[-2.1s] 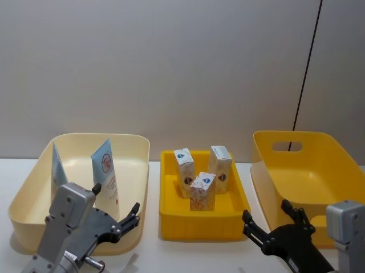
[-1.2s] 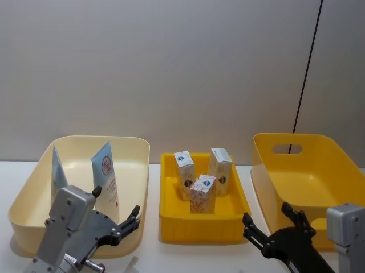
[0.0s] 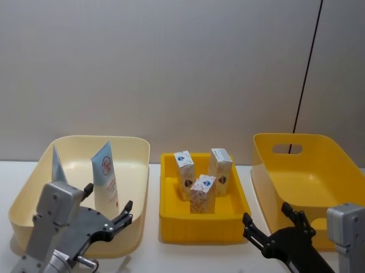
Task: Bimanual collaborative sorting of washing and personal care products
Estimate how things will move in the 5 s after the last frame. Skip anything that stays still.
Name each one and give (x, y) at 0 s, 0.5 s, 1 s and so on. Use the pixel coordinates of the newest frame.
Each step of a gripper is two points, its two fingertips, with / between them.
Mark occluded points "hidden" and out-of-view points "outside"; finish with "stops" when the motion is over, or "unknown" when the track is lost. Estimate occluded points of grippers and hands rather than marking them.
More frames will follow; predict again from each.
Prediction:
blue and white cleanser tube: (106, 185) (106, 185) (106, 185) (106, 185) (106, 185) (108, 185) (110, 185) (109, 169) (120, 143) (146, 134) (185, 148)
robot's left gripper: (91, 183)/(129, 201) (84, 172)/(121, 184) (81, 167)/(117, 178) (81, 165)/(115, 176) (91, 160)/(124, 170) (101, 159)/(126, 166) (108, 161)/(119, 164) (107, 146)/(114, 148) (117, 121)/(123, 124) (144, 111)/(150, 114) (186, 124)/(191, 128)

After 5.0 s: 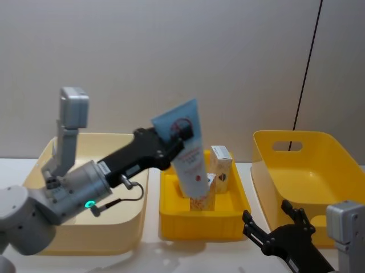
blue and white cleanser tube: (185, 148) (204, 163) (211, 168) (213, 170) (213, 170) (213, 170) (213, 170) (213, 170) (234, 160) (269, 145) (309, 119)
robot's left gripper: (186, 124)/(191, 128) (208, 137)/(213, 142) (214, 141)/(219, 146) (216, 142)/(221, 147) (217, 143)/(221, 147) (217, 143)/(222, 147) (217, 143)/(221, 147) (216, 141)/(224, 148) (212, 136)/(231, 153) (209, 134)/(233, 156) (209, 134)/(233, 156)
robot's right gripper: (246, 215)/(284, 204) (246, 215)/(284, 204) (238, 215)/(275, 201) (220, 210)/(254, 192) (203, 207)/(239, 187) (194, 201)/(230, 181) (194, 194)/(224, 178) (197, 191)/(219, 179) (208, 187)/(228, 178) (249, 165)/(269, 158) (292, 127)/(314, 122)

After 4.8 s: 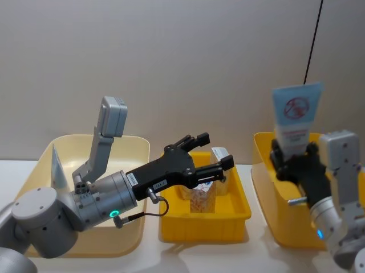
blue and white cleanser tube: (295, 127) (329, 106) (334, 117) (327, 131) (319, 170) (313, 179) (309, 185) stops
robot's left gripper: (209, 134)/(233, 156) (209, 134)/(233, 156) (209, 134)/(233, 156) (209, 134)/(233, 156) (209, 134)/(233, 156) (209, 134)/(233, 156) (209, 134)/(233, 156) (209, 134)/(233, 156) (209, 134)/(233, 156) (196, 145)/(221, 167) (170, 161)/(199, 182)
robot's right gripper: (276, 140)/(298, 135) (308, 121)/(330, 118) (316, 135)/(338, 132) (312, 150)/(334, 147) (301, 162)/(335, 158) (297, 166)/(335, 161) (297, 162)/(336, 158) (300, 139)/(340, 136) (303, 108)/(346, 106) (294, 123)/(336, 119) (269, 168)/(308, 161)

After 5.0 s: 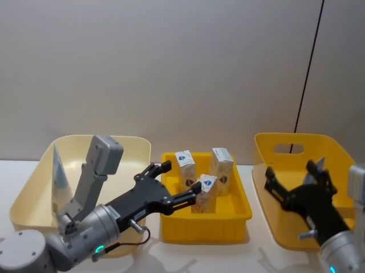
robot's left gripper: (170, 161)/(199, 182) (143, 173)/(175, 193) (115, 182)/(150, 202) (99, 186)/(136, 205) stops
robot's right gripper: (269, 168)/(308, 161) (247, 211)/(285, 200) (245, 215)/(283, 204) (245, 215)/(282, 204) (239, 212)/(276, 200) (234, 207)/(271, 196) (219, 199)/(255, 188) (212, 191)/(248, 183) (204, 188)/(239, 181) (196, 187)/(230, 180) (189, 186)/(223, 180)

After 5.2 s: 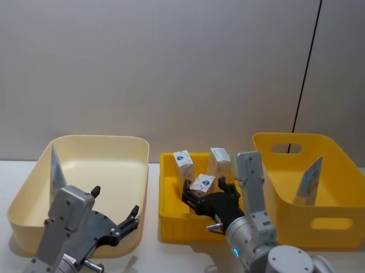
pink patterned soap box: (203, 196) (203, 196) (208, 191) (213, 186) (217, 181) (262, 143) (310, 109) (360, 100) (363, 116) (362, 141) (349, 161)
robot's right gripper: (187, 187)/(220, 180) (188, 188)/(222, 183) (192, 188)/(219, 184) (200, 186)/(214, 184) (211, 166)/(225, 165) (246, 128)/(261, 128) (313, 89)/(330, 92) outside outside outside (346, 145)/(364, 148)

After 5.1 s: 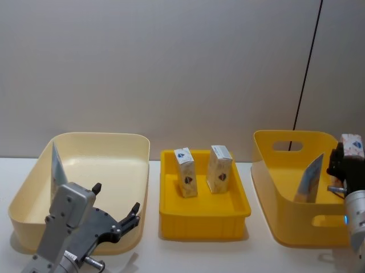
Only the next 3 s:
pink patterned soap box: (346, 164) (337, 178) (329, 191) stops
robot's right gripper: (342, 148)/(360, 150) (329, 151)/(359, 155) (323, 148)/(364, 153) (329, 128)/outside (315, 139)/(358, 142) (281, 170)/(322, 167) (248, 211)/(286, 200)

